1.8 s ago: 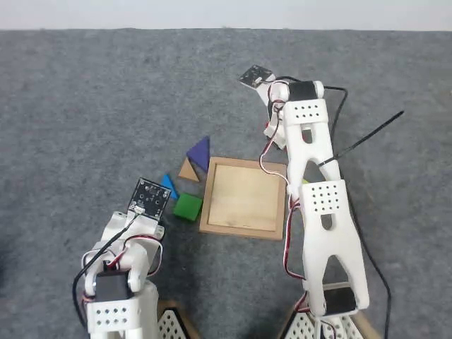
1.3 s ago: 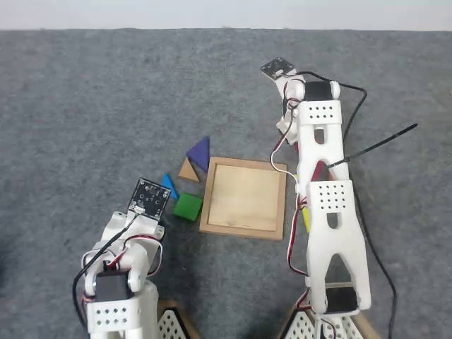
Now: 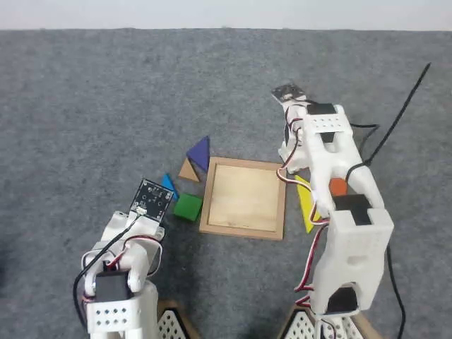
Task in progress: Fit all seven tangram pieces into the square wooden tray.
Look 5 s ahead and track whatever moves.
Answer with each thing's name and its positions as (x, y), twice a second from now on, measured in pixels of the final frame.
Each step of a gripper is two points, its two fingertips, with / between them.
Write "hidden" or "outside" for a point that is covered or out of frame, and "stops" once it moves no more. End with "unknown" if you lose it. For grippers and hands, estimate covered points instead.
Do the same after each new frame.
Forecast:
red triangle: hidden hidden (316, 151) (310, 148) (303, 144) (305, 144) (308, 145) (312, 146) (316, 148) (319, 149) (316, 146)
right gripper: (301, 160)/(307, 156) (309, 158)/(315, 155) (318, 157)/(324, 154) (308, 153)/(314, 150) (298, 150)/(304, 146) (299, 148)/(305, 144) (303, 148)/(308, 143) (306, 147)/(312, 143) (310, 149)/(315, 145) (312, 149)/(318, 145) (311, 144)/(316, 141)

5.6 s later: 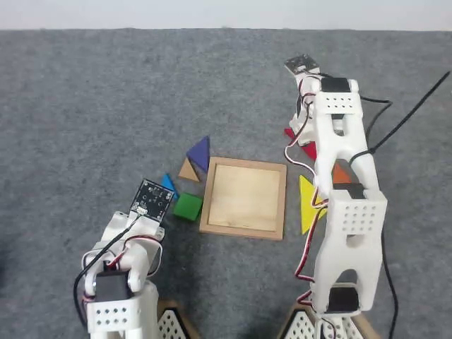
red triangle: (312, 143) (311, 143) (312, 145) (315, 146) (316, 149) (316, 153) (315, 159) (314, 167) (312, 176) stops
yellow triangle: (311, 204) (311, 204) (311, 204) (311, 204) (311, 204) (311, 204) (311, 207) (312, 213) (313, 219) stops
right gripper: (309, 138)/(315, 135) (305, 146)/(311, 142) (306, 145)/(311, 141) (310, 133)/(316, 129) (307, 144)/(314, 140) (303, 153)/(310, 149) (305, 151)/(311, 148) (309, 146)/(315, 144) (313, 141)/(320, 139) (308, 157)/(315, 156) (303, 173)/(310, 172)

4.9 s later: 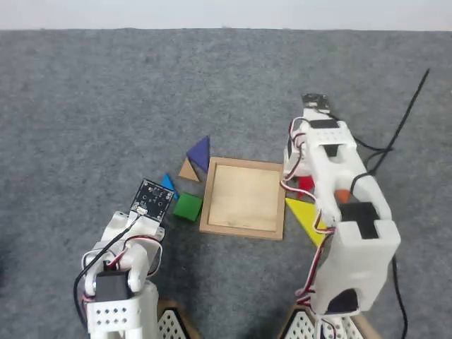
red triangle: (310, 177) (313, 174) (316, 171) (316, 169) (313, 167) (309, 166) (305, 166) (301, 169) (296, 172) (287, 180) (273, 191)
right gripper: (302, 174)/(309, 173) (306, 169)/(313, 168) (309, 165)/(316, 163) (310, 161)/(317, 159) (308, 158)/(315, 157) (306, 156)/(313, 155) (304, 156)/(311, 155) (302, 159)/(309, 158) (300, 163)/(307, 161) (285, 173)/(292, 171) (261, 188)/(268, 185)

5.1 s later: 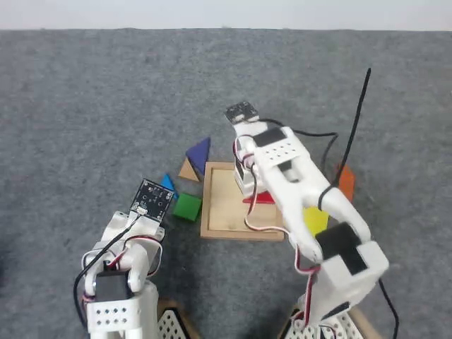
red triangle: (270, 193) (273, 196) (273, 196) (253, 201) (242, 204) (228, 207) (237, 198) (263, 183) (252, 185) (252, 186) (238, 193)
square wooden tray: (243, 201) (243, 201) (243, 201) (243, 201) (236, 204) (228, 208) (244, 195) (261, 185) (249, 188) (250, 187) (245, 190)
small tan triangle: (188, 172) (188, 172) (188, 172) (188, 172) (184, 172) (178, 173) stops
green square: (188, 207) (188, 207) (188, 207) (188, 207) (179, 211) (167, 217) (158, 221) stops
right gripper: (256, 191)/(263, 188) (278, 181)/(285, 178) (301, 184)/(308, 182) (268, 192)/(274, 190) (263, 189)/(269, 187) (253, 186)/(259, 184) (273, 174)/(280, 172) (292, 167)/(299, 166) (272, 169)/(279, 168) (269, 167)/(277, 165) (250, 172)/(256, 170)

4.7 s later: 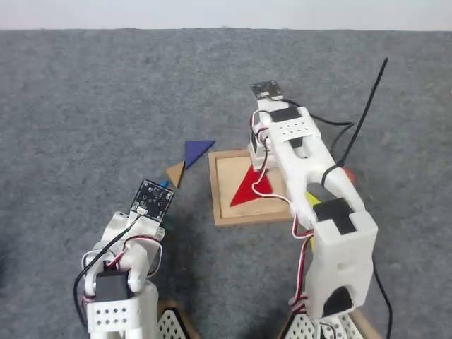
red triangle: (252, 186) (229, 197) (219, 196) (230, 191) (246, 184) stops
yellow triangle: (320, 220) (318, 218) hidden hidden (319, 220) (319, 220) (319, 220) (320, 220) (322, 220) (343, 201) (355, 192)
orange parallelogram: (345, 184) (345, 184) (345, 184) (345, 184) (345, 184) hidden hidden hidden (345, 184) (357, 160) hidden
square wooden tray: (251, 186) (242, 192) (240, 194) (252, 191) (267, 186) stops
right gripper: (268, 167)/(275, 165) (237, 176)/(244, 173) (225, 180)/(231, 177) (241, 176)/(248, 173) (269, 172)/(276, 169) (287, 182)/(294, 179) (297, 201)/(304, 198) (310, 215)/(317, 213) (320, 219)/(327, 218) (344, 215)/(351, 215) (353, 204)/(360, 203)

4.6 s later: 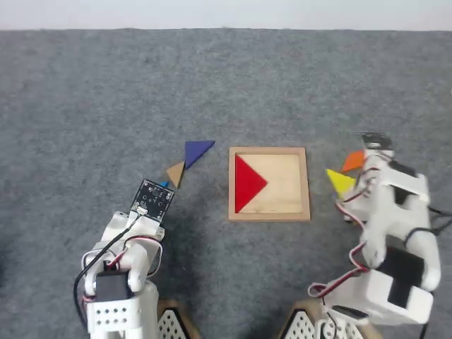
yellow triangle: (352, 192) (356, 192) (360, 192) (361, 192) (367, 194) (384, 204) (383, 210) (381, 210) stops
orange parallelogram: (357, 160) hidden hidden (352, 160) (354, 155) (359, 145) stops
right gripper: (355, 214)/(362, 215) (353, 202)/(360, 200) (351, 193)/(358, 190) (353, 196)/(359, 193) (358, 192)/(365, 188) (377, 193)/(383, 191) (387, 204)/(394, 203) (380, 204)/(387, 204) (378, 203)/(385, 203) stops

